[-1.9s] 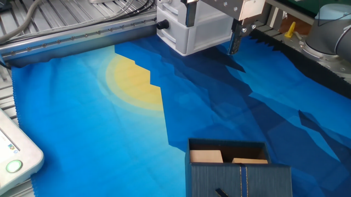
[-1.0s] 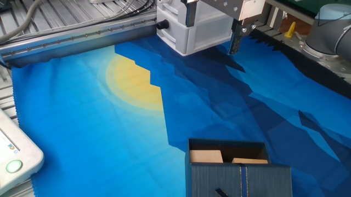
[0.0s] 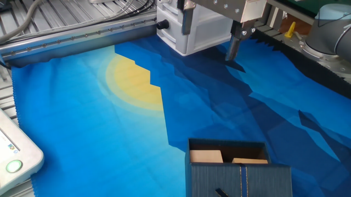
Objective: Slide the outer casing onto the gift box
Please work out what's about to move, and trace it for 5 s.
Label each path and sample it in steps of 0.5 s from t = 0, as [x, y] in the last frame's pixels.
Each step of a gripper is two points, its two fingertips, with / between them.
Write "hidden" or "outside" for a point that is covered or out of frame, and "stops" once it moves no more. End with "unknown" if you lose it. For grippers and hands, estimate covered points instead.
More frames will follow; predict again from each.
robot gripper: [186, 34]/[229, 60] [186, 44]/[223, 62] [193, 47]/[214, 58] [201, 51]/[206, 54] [201, 51]/[206, 54] [201, 51]/[206, 54] [202, 52]/[207, 54] [202, 52]/[207, 55] [206, 51]/[212, 53] [214, 46]/[220, 49] [216, 41]/[222, 44]

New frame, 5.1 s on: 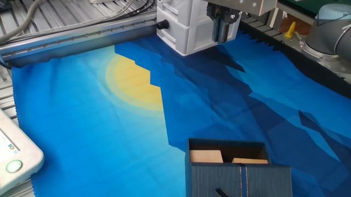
robot gripper: [216, 41]/[222, 43] [218, 38]/[224, 41] [218, 38]/[224, 40] [219, 39]/[225, 41] [221, 39]/[227, 41] [222, 39]/[229, 41] [224, 39]/[230, 41] [226, 39]/[232, 41] [230, 39]/[236, 41] [232, 41]/[238, 44] [229, 46]/[235, 48]

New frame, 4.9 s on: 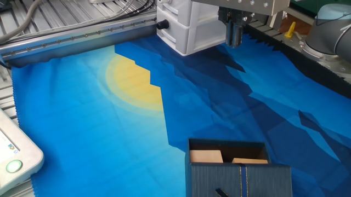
robot gripper: [229, 45]/[235, 48] [229, 46]/[236, 48] [230, 46]/[236, 48] [229, 47]/[235, 49] [228, 53]/[234, 55] [226, 60]/[233, 62] [227, 66]/[234, 67] [231, 73]/[238, 74] [231, 73]/[239, 74] [234, 69]/[241, 71] [236, 69]/[243, 72]

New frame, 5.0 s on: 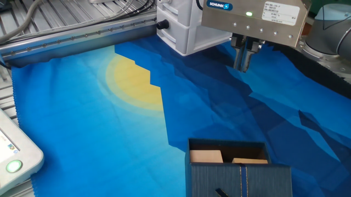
robot gripper: [236, 69]/[243, 72] [238, 69]/[245, 72] [239, 69]/[246, 72] [240, 70]/[247, 72] [241, 70]/[249, 72] [242, 70]/[250, 72] [242, 67]/[249, 69] [239, 67]/[247, 69] [236, 88]/[244, 89] [232, 121]/[240, 123] [229, 141]/[238, 142]

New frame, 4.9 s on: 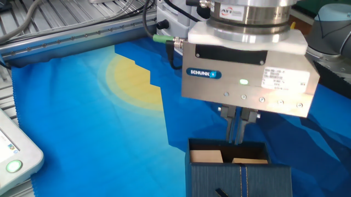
robot gripper: [229, 142]/[238, 143] [227, 137]/[236, 139] [225, 132]/[235, 134] [223, 128]/[233, 130] [218, 126]/[228, 128] [217, 131]/[227, 133] [217, 132]/[227, 135] [218, 132]/[227, 135] [219, 133]/[229, 135] [220, 134]/[230, 136] [222, 134]/[232, 136]

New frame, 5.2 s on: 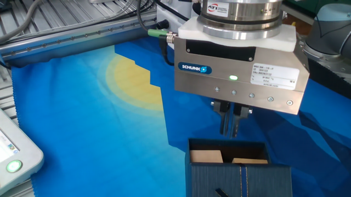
robot gripper: [223, 135]/[233, 137] [225, 136]/[236, 138] [227, 138]/[237, 141] [231, 134]/[241, 136] [234, 131]/[244, 134] [236, 132]/[246, 134] [234, 125]/[243, 127] [233, 111]/[243, 114] [230, 114]/[240, 117] [230, 117]/[240, 119] [227, 142]/[237, 144]

